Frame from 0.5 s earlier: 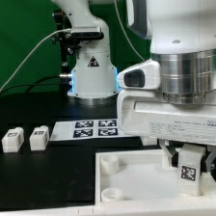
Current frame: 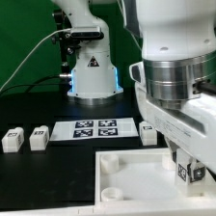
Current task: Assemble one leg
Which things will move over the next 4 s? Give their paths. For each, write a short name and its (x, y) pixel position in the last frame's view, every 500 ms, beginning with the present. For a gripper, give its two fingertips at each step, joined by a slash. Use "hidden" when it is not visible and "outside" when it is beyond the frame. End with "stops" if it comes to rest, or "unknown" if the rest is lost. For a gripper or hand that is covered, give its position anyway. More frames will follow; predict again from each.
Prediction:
robot gripper: (177, 161)/(198, 177) (176, 158)/(202, 178) (176, 156)/(205, 179) (172, 156)/(210, 177) (170, 159)/(211, 172) (177, 159)/(203, 171) (180, 157)/(198, 174) (186, 156)/(191, 176) (186, 152)/(190, 182)

